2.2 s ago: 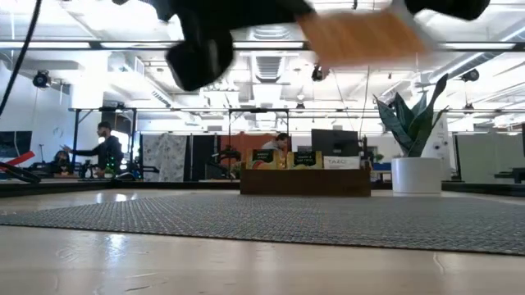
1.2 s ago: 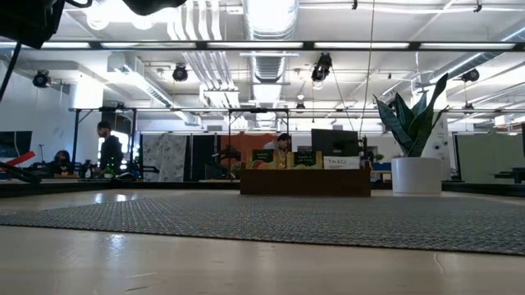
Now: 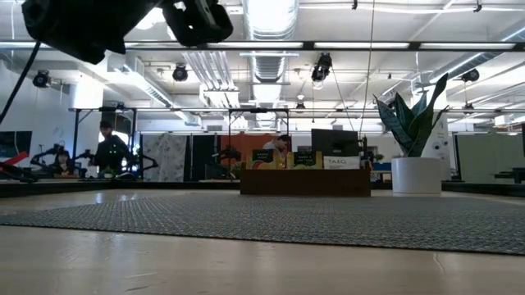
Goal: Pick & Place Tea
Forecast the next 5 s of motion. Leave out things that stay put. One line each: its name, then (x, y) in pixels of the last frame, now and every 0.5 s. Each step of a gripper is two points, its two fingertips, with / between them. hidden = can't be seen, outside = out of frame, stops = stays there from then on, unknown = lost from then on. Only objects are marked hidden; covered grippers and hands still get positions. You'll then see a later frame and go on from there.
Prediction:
white and orange Tazo tea packet: hidden hidden hidden hidden hidden (350, 84) (352, 130) (351, 136) (349, 142) (344, 147) (337, 152)
robot's left gripper: outside outside outside outside outside (262, 24)/outside (254, 26)/outside (254, 29)/outside stops
robot's right gripper: outside outside outside outside outside (351, 81)/(351, 81) (355, 130)/(355, 130) (350, 131)/(350, 131) (349, 128)/(349, 128) (348, 148)/(348, 148) (340, 150)/(340, 150)

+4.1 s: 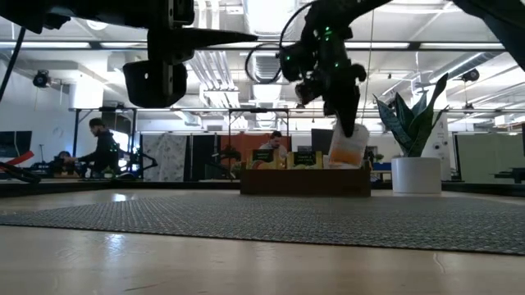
white and orange Tazo tea packet: (349, 143) (342, 148) (336, 153) stops
brown wooden tea box: (305, 183) (300, 183) (295, 183) (290, 183) (295, 183) stops
robot's left gripper: (255, 33)/outside (257, 31)/outside (256, 31)/outside (257, 29)/outside (257, 28)/outside (255, 26)/outside (262, 27)/outside (256, 9)/outside (255, 13)/outside (256, 15)/outside (253, 28)/outside
robot's right gripper: (350, 134)/(350, 134) (344, 149)/(344, 149) (343, 149)/(343, 149) (333, 151)/(333, 151) (337, 150)/(337, 150) (350, 141)/(350, 141) (342, 102)/(342, 102) (345, 105)/(345, 105) (356, 120)/(355, 122) (346, 120)/(345, 122) (340, 132)/(340, 132)

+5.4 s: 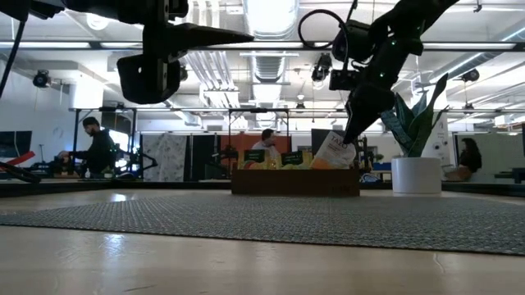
white and orange Tazo tea packet: (333, 155) (333, 155) (336, 146) (326, 148) (321, 155) (320, 162) (320, 169) stops
brown wooden tea box: (295, 183) (295, 183) (295, 183) (291, 183) (287, 183) (285, 183) stops
robot's left gripper: (252, 34)/outside (251, 45)/(259, 9) stops
robot's right gripper: (345, 144)/(344, 144) (344, 148)/(344, 148) (340, 131)/(340, 131) (338, 141)/(338, 141) (338, 140)/(338, 140) (334, 153)/(334, 153) (323, 149)/(323, 150) (317, 123)/(317, 124) (317, 106)/(317, 108) (315, 102)/(315, 104) (314, 80)/(314, 84)

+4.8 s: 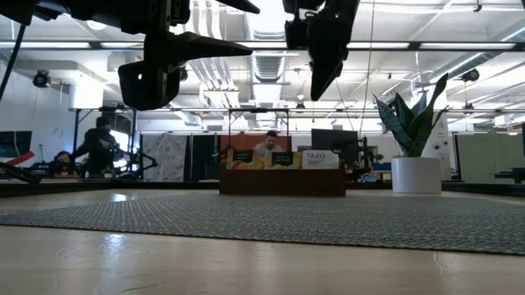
robot's left gripper: (251, 48)/(259, 13) (251, 49)/(259, 14) (250, 52)/(258, 18) outside outside outside outside outside outside stops
robot's right gripper: (314, 97)/(314, 101) (316, 37)/(318, 43) outside outside outside outside outside outside (456, 69)/(448, 81) (482, 141)/(475, 148) (442, 47)/(435, 59)

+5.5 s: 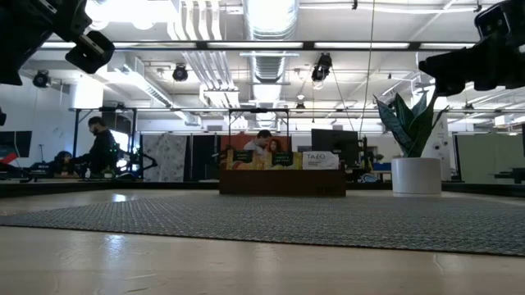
robot's left gripper: outside outside outside outside (98, 27)/(71, 9) (134, 87)/(125, 78) stops

